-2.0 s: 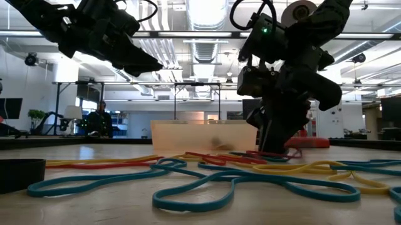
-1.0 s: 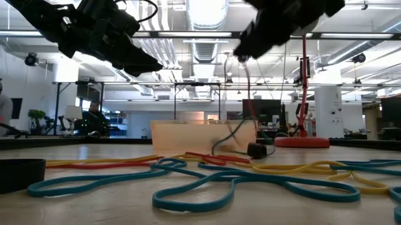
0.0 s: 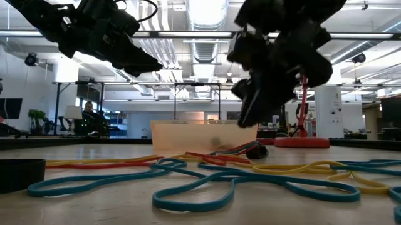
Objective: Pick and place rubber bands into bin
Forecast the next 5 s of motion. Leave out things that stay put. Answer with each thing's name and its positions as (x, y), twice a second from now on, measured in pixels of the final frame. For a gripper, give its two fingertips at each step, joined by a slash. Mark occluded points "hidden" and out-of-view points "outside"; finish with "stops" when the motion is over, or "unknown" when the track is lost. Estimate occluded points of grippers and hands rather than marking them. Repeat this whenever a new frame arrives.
red rubber band: (237, 149) (237, 149) (237, 150) (236, 150) (236, 141) (237, 118) (232, 107) (226, 100) (221, 94) hidden hidden
robot's right gripper: (246, 127)/(241, 128) (242, 138)/(237, 139) (243, 144)/(238, 144) (245, 157)/(242, 157) (238, 137)/(238, 137) (230, 84)/(230, 84) (223, 16)/(223, 16) (221, 47)/(221, 47) (211, 80)/(211, 80) (205, 96)/(206, 95) (228, 84)/(225, 88)

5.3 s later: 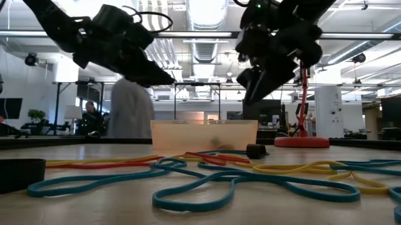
robot's left gripper: (172, 80)/(168, 77) (164, 92)/(155, 86) (173, 84)/(162, 80) (223, 126)/(221, 124) (198, 136)/(194, 137) (200, 141)/(192, 142) (209, 152)/(202, 155) (211, 159)/(207, 161) (209, 157)/(209, 157) (205, 160)/(202, 161) (197, 161)/(193, 163)
robot's right gripper: (253, 102)/(247, 105) (273, 105)/(268, 109) (284, 108)/(279, 110) (308, 115)/(302, 117) (307, 105)/(302, 106) (301, 102)/(297, 103) (298, 100)/(295, 101) (298, 101)/(295, 102) (298, 102)/(295, 103) (301, 107)/(298, 108) (304, 111)/(301, 112)

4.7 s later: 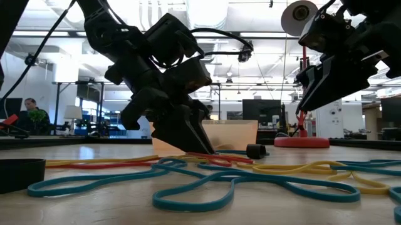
red rubber band: (220, 159) (220, 159) (220, 159) (217, 155) (216, 150) (220, 156) stops
robot's left gripper: (202, 162)/(197, 164) (196, 160)/(191, 162) (190, 162)/(190, 162) (192, 146)/(192, 146) (199, 103)/(199, 103) (193, 81)/(193, 81) (198, 135)/(195, 137) (199, 139)/(195, 142) (199, 148)/(195, 150) (196, 150)/(193, 151) (196, 150)/(195, 150)

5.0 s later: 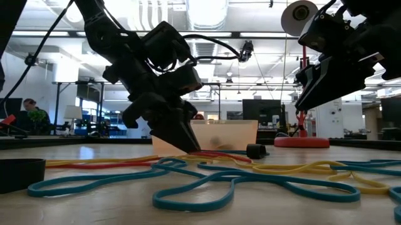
red rubber band: (220, 156) (217, 148) (214, 141) (208, 116) (199, 97) (196, 109) hidden hidden hidden hidden hidden
robot's left gripper: (196, 150)/(195, 150) (197, 144)/(197, 144) (203, 110)/(203, 110) (209, 86)/(209, 86) (201, 52)/(201, 52) (189, 82)/(189, 82) (189, 92)/(192, 93) stops
robot's right gripper: (300, 109)/(297, 110) (300, 109)/(297, 110) (301, 111)/(298, 111) (301, 112)/(298, 112) (302, 113)/(299, 113) (301, 112)/(298, 113) (289, 106)/(287, 106) (267, 153)/(264, 150) (266, 141)/(260, 133) (266, 149)/(260, 140) (263, 146)/(257, 137)

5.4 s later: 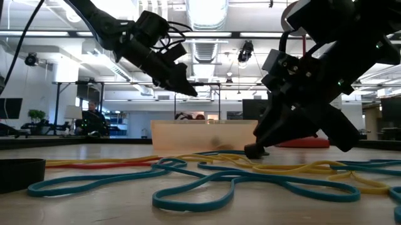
wide black rubber band: (254, 151) (250, 151) (244, 151) (242, 151) (241, 151) (241, 151) (241, 151) (239, 131) (230, 89) (219, 73) (212, 91)
robot's left gripper: (189, 93)/(193, 94) (191, 91)/(195, 91) (191, 90)/(195, 90) (192, 90)/(196, 90) (192, 90)/(196, 90) (191, 90)/(195, 90) (191, 90)/(195, 90) (192, 90)/(196, 90) (195, 46)/(197, 45) (153, 16)/(148, 12) (139, 18)/(133, 12)
robot's right gripper: (260, 144)/(255, 137) (254, 160)/(252, 154) (248, 149)/(248, 149) (245, 123)/(245, 123) (249, 126)/(247, 125) (247, 137)/(241, 131) (241, 157)/(235, 152) (240, 138)/(240, 138) (221, 79)/(221, 79) (214, 69)/(214, 69) (206, 93)/(206, 93)

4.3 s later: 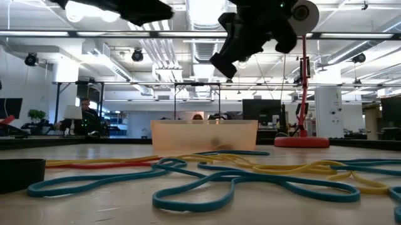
wide black rubber band: (223, 66) (214, 84) (214, 101) hidden hidden hidden hidden hidden hidden hidden hidden
robot's left gripper: (173, 17)/(171, 13) (141, 20)/(134, 14) (141, 21)/(134, 16) (144, 25)/(138, 21) (145, 27)/(139, 23) (146, 30)/(140, 27) (146, 30)/(141, 27) (146, 31)/(141, 28) (146, 31)/(141, 28) (146, 31)/(141, 28) (146, 36)/(141, 33)
robot's right gripper: (218, 66)/(218, 66) (204, 82)/(204, 82) (208, 103)/(208, 103) (210, 114)/(210, 114) (211, 116)/(212, 116) (251, 112)/(249, 114) (264, 102)/(261, 103) (300, 133)/(296, 133) (268, 142)/(265, 141) (272, 153)/(268, 150) (306, 147)/(296, 149)

